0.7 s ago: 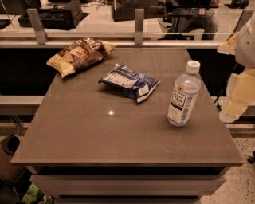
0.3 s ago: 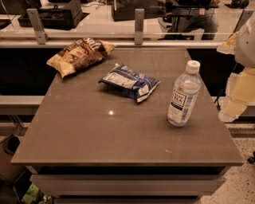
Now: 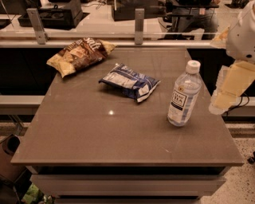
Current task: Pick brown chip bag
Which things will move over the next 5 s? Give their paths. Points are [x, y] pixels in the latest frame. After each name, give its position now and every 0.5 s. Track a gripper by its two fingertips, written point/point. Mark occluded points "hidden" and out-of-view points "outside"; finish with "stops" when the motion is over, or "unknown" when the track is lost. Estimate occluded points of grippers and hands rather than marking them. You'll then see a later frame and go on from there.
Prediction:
robot gripper: [214, 112]/[211, 43] [188, 103]/[195, 37] [154, 93]/[170, 34] [125, 86]/[144, 36] [119, 86]/[134, 41] [113, 86]/[125, 44] [101, 84]/[112, 46] [88, 82]/[98, 47] [77, 78]/[87, 46] [69, 74]/[78, 43] [73, 73]/[79, 43]

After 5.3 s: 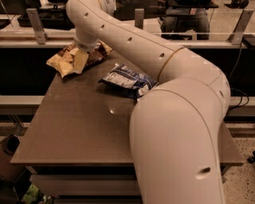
brown chip bag: [80, 56] [80, 56] [80, 56] [78, 57] [75, 57] [72, 57] [70, 57] [70, 57] [70, 57] [74, 49] [75, 41]
robot gripper: [78, 72]/[82, 44] [86, 68]/[87, 42] [84, 69]/[85, 43] [81, 70]/[82, 46] [79, 70]/[81, 50] [77, 70]/[80, 54] [77, 69]/[79, 57] [77, 68]/[79, 59] [77, 68]/[79, 60] [80, 59]/[81, 51] [81, 50]/[82, 42]

